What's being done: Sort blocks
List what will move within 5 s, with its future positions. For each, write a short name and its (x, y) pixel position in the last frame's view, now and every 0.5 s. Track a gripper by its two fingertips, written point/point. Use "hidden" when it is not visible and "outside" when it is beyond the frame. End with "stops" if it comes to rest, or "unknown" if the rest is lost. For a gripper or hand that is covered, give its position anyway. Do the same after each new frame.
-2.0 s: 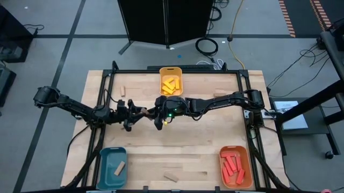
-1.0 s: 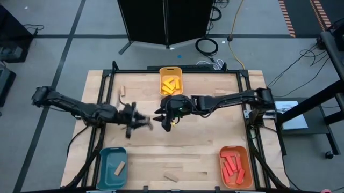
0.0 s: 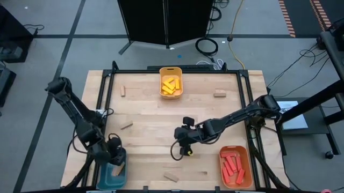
plain wooden block: (115, 170) (120, 175) stops
plain wooden block: (126, 125) (126, 125) (126, 125) hidden hidden hidden hidden hidden hidden (126, 153) (119, 160)
robot's left gripper: (117, 163)/(120, 164) (113, 170)/(117, 171) (113, 169)/(117, 172) (120, 137)/(122, 142) (124, 121)/(126, 127) (124, 123)/(125, 128) (123, 123)/(125, 127) (127, 123)/(128, 125) (135, 130)/(136, 133) (123, 154)/(122, 157) (112, 161)/(113, 163)
robot's right gripper: (176, 140)/(177, 134) (180, 141)/(181, 136) (178, 142)/(179, 136) (175, 134)/(176, 128) (172, 129)/(173, 124) (171, 126)/(172, 121) stops

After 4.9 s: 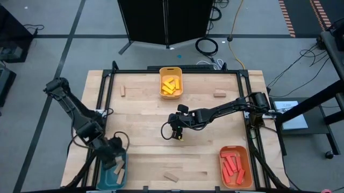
robot's left gripper: (112, 162)/(113, 164) (104, 161)/(106, 162) (104, 160)/(107, 163) (110, 156)/(112, 160) (115, 124)/(119, 128) (124, 101)/(128, 104) (150, 96)/(152, 99) stops
robot's right gripper: (171, 124)/(172, 119) (171, 124)/(172, 119) (171, 124)/(172, 119) (171, 124)/(172, 119) (170, 124)/(171, 119) (170, 124)/(171, 119) (192, 118)/(192, 112) (215, 104)/(215, 99) (218, 97)/(218, 93) stops

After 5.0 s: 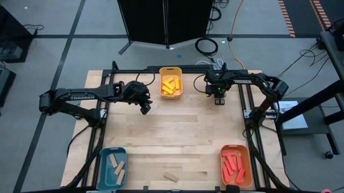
plain wooden block: hidden hidden (207, 94) (195, 101) (182, 107) (170, 113) (169, 112) (164, 115) (154, 123) (141, 134) (124, 154)
robot's left gripper: (150, 98)/(152, 102) (152, 97)/(154, 100) (162, 100)/(163, 104) (166, 106)/(167, 111) (170, 113)/(170, 119) (171, 111)/(172, 121) (172, 111)/(172, 120) (172, 113)/(172, 116) (166, 108)/(167, 111) (141, 139)/(142, 141) (114, 166)/(116, 167)
robot's right gripper: (218, 95)/(218, 93) (219, 93)/(219, 92) (207, 96)/(207, 94) (181, 108)/(181, 106) (173, 115)/(173, 114) (170, 115)/(170, 113) (168, 112)/(168, 110) (168, 113)/(168, 110) (173, 114)/(174, 106) (176, 117)/(176, 109) (175, 122)/(175, 114)

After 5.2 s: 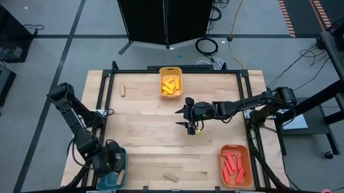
robot's left gripper: (114, 167)/(116, 168) (112, 165)/(118, 169) (112, 166)/(118, 170) (137, 160)/(139, 167) (148, 146)/(148, 155) (144, 156)/(141, 164) (139, 144)/(136, 153) (136, 138)/(133, 147) (136, 138)/(133, 146) (136, 138)/(133, 146) (137, 133)/(135, 142)
robot's right gripper: (175, 122)/(175, 114) (175, 122)/(175, 114) (175, 122)/(175, 114) (175, 130)/(174, 121) (182, 155)/(180, 147) (167, 166)/(168, 159) (165, 168)/(167, 161) (166, 171)/(169, 164) (165, 176)/(167, 169) (170, 175)/(172, 169) (165, 169)/(166, 167)

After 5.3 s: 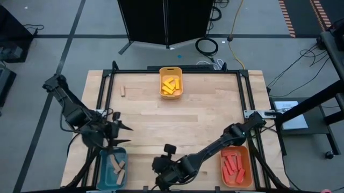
plain wooden block: hidden hidden hidden (125, 146) (125, 145) (125, 145) (121, 142) (116, 156) (112, 170) (110, 179) (112, 179)
robot's left gripper: (133, 131)/(131, 140) (132, 142)/(130, 152) (131, 145)/(127, 155) (132, 144)/(128, 155) (132, 146)/(130, 152) (131, 147)/(130, 151) (127, 147)/(125, 150) (110, 159)/(112, 161) (107, 174)/(109, 177) (106, 174)/(107, 178) (120, 163)/(121, 167)
robot's right gripper: (157, 161)/(157, 159) (131, 156)/(132, 154) (123, 150)/(123, 147) (120, 145)/(120, 143) (120, 145)/(121, 143) (120, 148)/(122, 141) (136, 147)/(138, 137) (145, 154)/(146, 144) (147, 162)/(148, 151) (147, 162)/(148, 151) (148, 155)/(149, 145)

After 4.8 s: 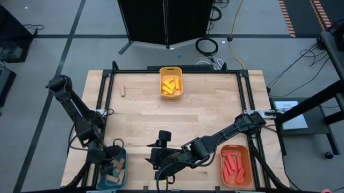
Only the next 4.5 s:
plain wooden block: (123, 91) (123, 91) hidden hidden (123, 91) (123, 91) (123, 91) hidden hidden (141, 125)
robot's left gripper: (111, 171)/(112, 175) (129, 140)/(130, 145) (130, 109)/(133, 112) (125, 97)/(129, 99) (122, 90)/(127, 91) (121, 89)/(125, 90) (121, 92)/(125, 92) (123, 93)/(125, 94) (123, 102)/(125, 102) (137, 121)/(139, 122)
robot's right gripper: (146, 158)/(148, 147) (148, 146)/(150, 137) (151, 139)/(151, 131) (155, 140)/(155, 133) (158, 143)/(157, 136) (165, 140)/(163, 134) (170, 139)/(167, 133) (171, 138)/(168, 132) (174, 136)/(171, 131) (170, 136)/(167, 130)

